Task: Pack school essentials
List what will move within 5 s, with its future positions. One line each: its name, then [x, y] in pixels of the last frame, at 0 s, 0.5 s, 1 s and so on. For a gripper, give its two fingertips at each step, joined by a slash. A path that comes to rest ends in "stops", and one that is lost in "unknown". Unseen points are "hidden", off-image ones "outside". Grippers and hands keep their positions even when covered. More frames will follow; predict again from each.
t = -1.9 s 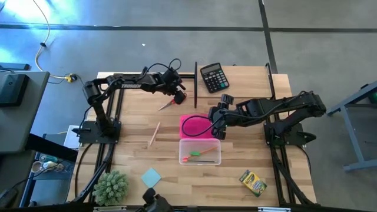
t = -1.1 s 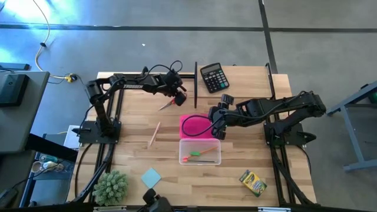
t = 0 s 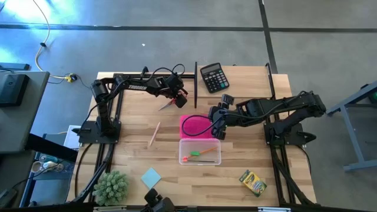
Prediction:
red-handled scissors: [174, 101] [176, 101] [174, 101] [172, 101] [171, 102] [170, 104] [173, 115] [181, 136] [191, 145] [202, 160] [214, 176]
robot's left gripper: [177, 94]/[182, 99] [178, 95]/[182, 99] [176, 95]/[178, 98] [176, 96]/[177, 98] [177, 98]/[177, 99] [178, 101]/[178, 101] [180, 113]/[180, 114] [190, 136]/[190, 137] [198, 146]/[198, 146] [202, 151]/[202, 151] [201, 146]/[201, 146]
robot's right gripper: [210, 120]/[212, 112] [210, 120]/[213, 112] [210, 120]/[213, 112] [210, 120]/[213, 112] [210, 120]/[213, 112] [210, 120]/[213, 112] [210, 119]/[213, 111] [215, 109]/[218, 101] [217, 107]/[221, 99] [218, 107]/[222, 99] [220, 109]/[224, 102]

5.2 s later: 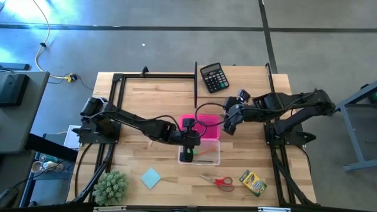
robot's left gripper: [200, 141]/[200, 141] [187, 137]/[187, 137] [179, 136]/[179, 136] stops
robot's right gripper: [221, 115]/[224, 107] [223, 137]/[226, 129] [227, 162]/[229, 154] [229, 187]/[231, 178] [236, 171]/[237, 162] [242, 159]/[243, 151] [230, 171]/[232, 164] [225, 185]/[226, 177] [227, 186]/[228, 180] stops

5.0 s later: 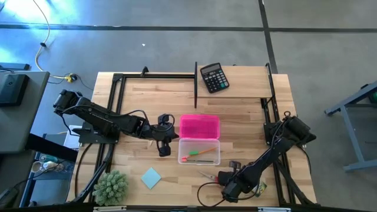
red-handled scissors: [219, 180] [221, 188] [216, 175] [205, 158] [201, 151] [201, 151] stops
robot's left gripper: [179, 137]/[179, 137] [176, 134]/[176, 134] [172, 129]/[172, 130] [169, 133]/[169, 133] [169, 134]/[169, 134] [169, 134]/[169, 135] [169, 134]/[169, 135] [168, 133]/[168, 136] [161, 131]/[163, 136] [155, 128]/[158, 132] [154, 129]/[157, 133]
robot's right gripper: [228, 184]/[228, 183] [230, 191]/[230, 190] [218, 176]/[218, 175] [211, 157]/[211, 156] [211, 157]/[211, 156] [211, 156]/[211, 155] [210, 157]/[211, 153] [211, 152]/[212, 147] [214, 140]/[215, 135] stops

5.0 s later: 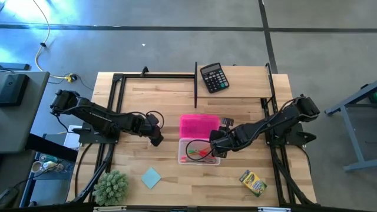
pale pink pen: [155, 134] [155, 134] [155, 134] [154, 134] [155, 133] [159, 132] [171, 134] [187, 138] [194, 144] [198, 146] [198, 145]
robot's left gripper: [154, 129]/[157, 133] [154, 130]/[157, 134] [154, 130]/[157, 133] [155, 133]/[156, 134] [156, 133]/[156, 133] [159, 132]/[160, 132] [174, 132]/[174, 132] [189, 138]/[189, 139] [199, 146]/[199, 147] [202, 144]/[202, 145] [199, 142]/[199, 143]
robot's right gripper: [216, 138]/[217, 133] [215, 138]/[216, 133] [215, 138]/[216, 133] [215, 138]/[216, 133] [215, 138]/[216, 133] [215, 138]/[216, 133] [216, 129]/[218, 125] [219, 122]/[221, 118] stops

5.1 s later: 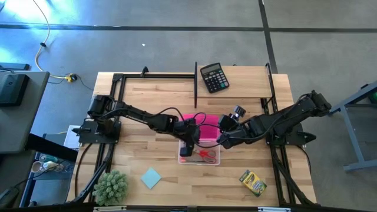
pale pink pen: [198, 145] [198, 145] [197, 148] [195, 151] [194, 153] stops
robot's left gripper: [199, 142]/[199, 143] [199, 141]/[199, 144] [195, 140]/[195, 144] [192, 155]/[191, 159] [191, 152]/[191, 154] [190, 150]/[190, 153] [189, 152]/[189, 154] [189, 150]/[189, 152] [189, 145]/[189, 147] [186, 150]/[186, 152] [177, 160]/[177, 162]

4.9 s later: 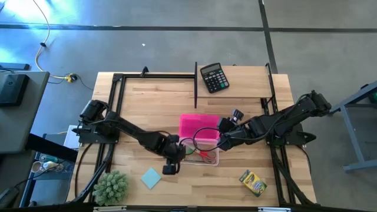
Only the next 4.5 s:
robot's left gripper: [179, 158]/[178, 160] [177, 161]/[177, 164] [169, 157]/[169, 160] [162, 156]/[162, 159] [161, 147]/[162, 149] [164, 138]/[164, 140] [168, 137]/[168, 140] [170, 137]/[170, 140] [172, 138]/[173, 140] [173, 138]/[173, 140]
robot's right gripper: [218, 129]/[220, 124] [217, 130]/[219, 125] [216, 134]/[218, 129] [216, 141]/[220, 132] [228, 148]/[233, 138] [233, 159]/[239, 149] [244, 171]/[250, 162] [250, 175]/[256, 166] [254, 177]/[261, 169] [255, 183]/[262, 175]

